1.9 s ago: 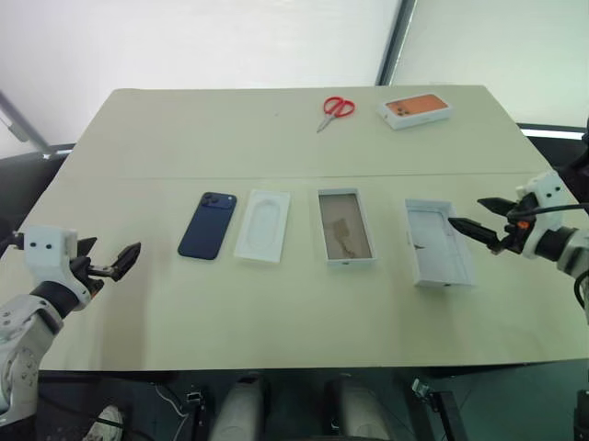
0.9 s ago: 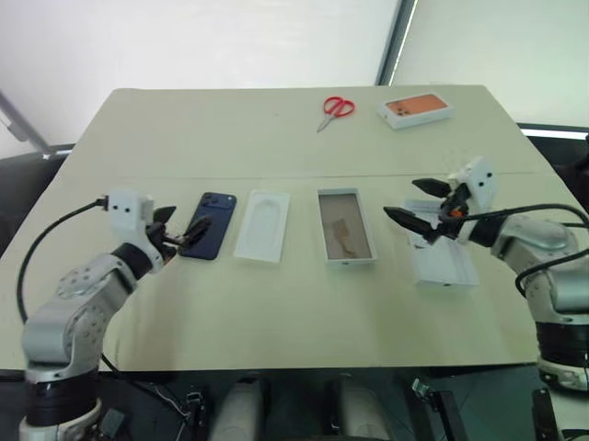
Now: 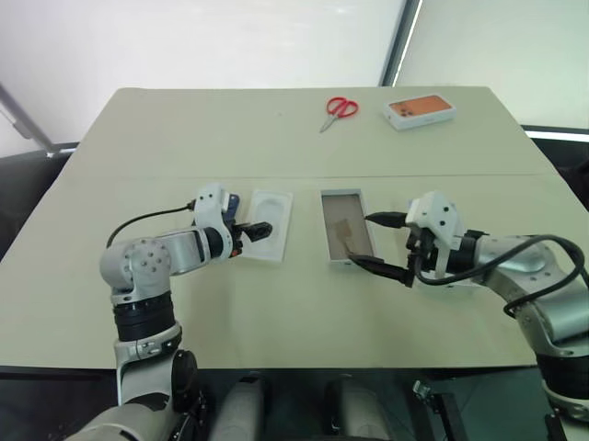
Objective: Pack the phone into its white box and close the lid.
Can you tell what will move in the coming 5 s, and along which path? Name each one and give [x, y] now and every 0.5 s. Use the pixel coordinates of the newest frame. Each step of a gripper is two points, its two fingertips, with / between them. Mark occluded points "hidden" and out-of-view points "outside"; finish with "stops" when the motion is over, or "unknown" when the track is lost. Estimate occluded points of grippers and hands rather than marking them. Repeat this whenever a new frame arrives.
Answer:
white insert tray: [263, 225] [268, 218] [309, 199] [315, 198] [334, 184] [358, 159] [369, 209] [346, 215] [348, 221] stops
left gripper: [272, 227]/[245, 233] [257, 226]/[251, 236] [292, 213]/[290, 219] [303, 212]/[303, 217] [317, 197]/[314, 200] [341, 173]/[339, 177] [352, 216]/[350, 220] [336, 223]/[336, 227] [347, 218]/[330, 226] [341, 211]/[310, 219] [292, 238]/[265, 220]
right gripper: [348, 256]/[364, 218] [346, 264]/[362, 225] [370, 254]/[386, 213] [382, 249]/[400, 208] [382, 250]/[400, 210] [376, 250]/[395, 210] [383, 247]/[403, 209] [387, 245]/[408, 208] [383, 244]/[404, 207] [373, 236]/[390, 203] [352, 226]/[358, 214]

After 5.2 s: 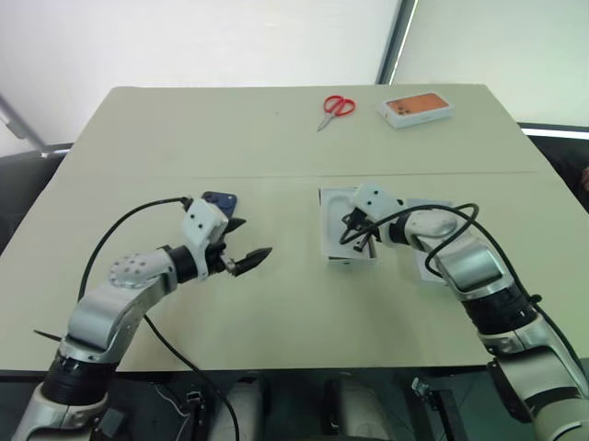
dark blue phone: [208, 225] [208, 225] [208, 225] [208, 225] [208, 225] [208, 225] [217, 227] [256, 234] [261, 236] [266, 237] [272, 238]
left gripper: [272, 248]/[247, 220] [268, 259]/[244, 230] [267, 260]/[243, 231] [265, 261]/[241, 232] [238, 236]/[210, 223] [206, 207]/[175, 217] [224, 219]/[201, 228] [252, 236]/[240, 241] [259, 237]/[247, 242] [269, 232]/[253, 239] [273, 235]/[258, 242]
right gripper: [344, 221]/[345, 218] [348, 223]/[349, 219] [350, 218]/[351, 215] [352, 214]/[352, 211] [320, 214]/[321, 212] [273, 226]/[275, 223] [254, 253]/[255, 249] [253, 250]/[254, 246] [263, 245]/[264, 242] [288, 245]/[289, 241] [292, 256]/[293, 252]

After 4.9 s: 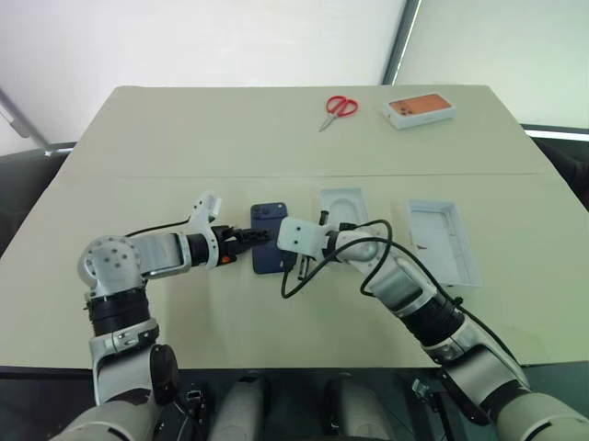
dark blue phone: [271, 238] [272, 238] [272, 237] [269, 233] [266, 230] [262, 228] [266, 224] [286, 179] [323, 193] [339, 206] [354, 218]
left gripper: [273, 234]/[258, 242] [273, 237]/[259, 243] [276, 236]/[260, 243] [277, 236]/[260, 245] [267, 234]/[256, 241] [258, 232]/[253, 238] [252, 230]/[250, 235] [273, 190]/[271, 195] [312, 201]/[310, 206] [328, 211]/[326, 216] [344, 221]/[341, 227]
right gripper: [288, 256]/[289, 253] [306, 255]/[307, 251] [293, 268]/[294, 265] [289, 266]/[290, 262] [286, 266]/[287, 262] [283, 266]/[283, 263] [288, 267]/[289, 264] [325, 210]/[327, 208] [359, 212]/[361, 209] [376, 223]/[377, 220] [392, 233]/[394, 231]

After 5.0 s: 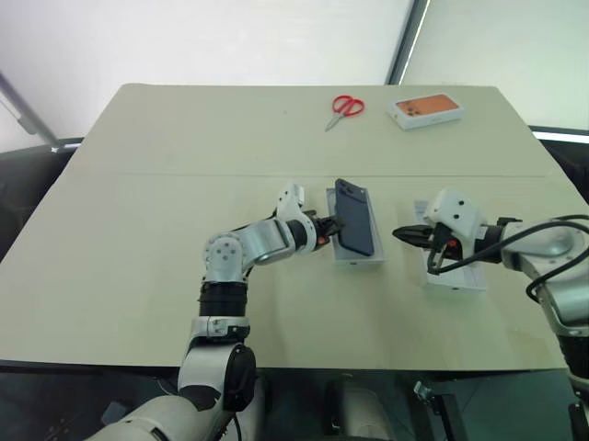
dark blue phone: [354, 218] [353, 221] [352, 224] [355, 227] [357, 233] [360, 247] [360, 262] stops
white box base: [353, 228] [353, 228] [353, 228] [355, 231] [358, 236] [360, 250] [360, 265] stops
left gripper: [344, 221]/[341, 227] [326, 222]/[313, 226] [301, 222]/[278, 225] [300, 241]/[283, 240] [323, 249]/[317, 250] [336, 266]/[334, 268] [340, 287]/[338, 289] [340, 287]/[338, 289] [337, 285]/[335, 288] [306, 278]/[304, 281] [309, 269]/[307, 272]
right gripper: [392, 233]/[394, 231] [393, 229]/[395, 226] [395, 223]/[396, 220] [393, 233]/[395, 231] [387, 247]/[388, 244] [388, 263]/[389, 260] [390, 271]/[391, 268] [393, 277]/[394, 275] [391, 279]/[392, 277] [406, 283]/[414, 247] [400, 250]/[412, 221]

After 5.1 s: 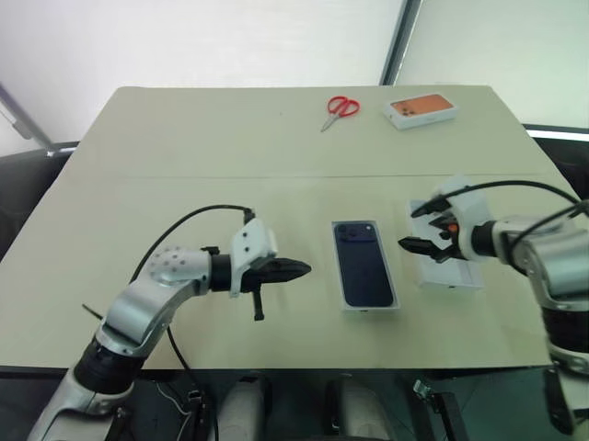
white box lid with blue phone picture: [443, 244] [440, 239] [415, 220] [335, 213] [332, 233] [332, 250] [341, 257] [347, 257] [363, 257] [368, 263] [366, 266]
left gripper: [311, 267]/[309, 270] [302, 277]/[300, 279] [286, 260]/[284, 263] [262, 238]/[260, 241] [296, 240]/[294, 243] [315, 239]/[314, 242] [277, 225]/[275, 228] [310, 265]/[308, 267] [331, 269]/[329, 271] [337, 275]/[336, 277] [336, 280]/[334, 283]
right gripper: [398, 242]/[410, 216] [402, 247]/[414, 217] [391, 224]/[401, 218] [329, 214]/[334, 213] [339, 207]/[346, 205] [355, 205]/[363, 201] [397, 222]/[405, 210] [392, 245]/[394, 243] [389, 255]/[391, 252] [395, 264]/[397, 261] [394, 270]/[396, 267]

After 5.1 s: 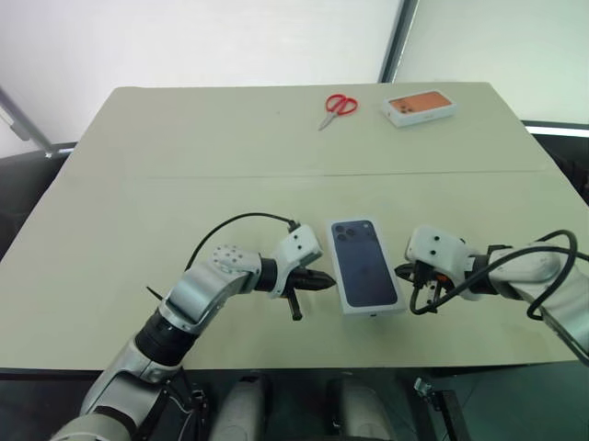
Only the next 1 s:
left gripper: [336, 281]/[334, 284] [344, 239]/[342, 242] [338, 233]/[336, 236]

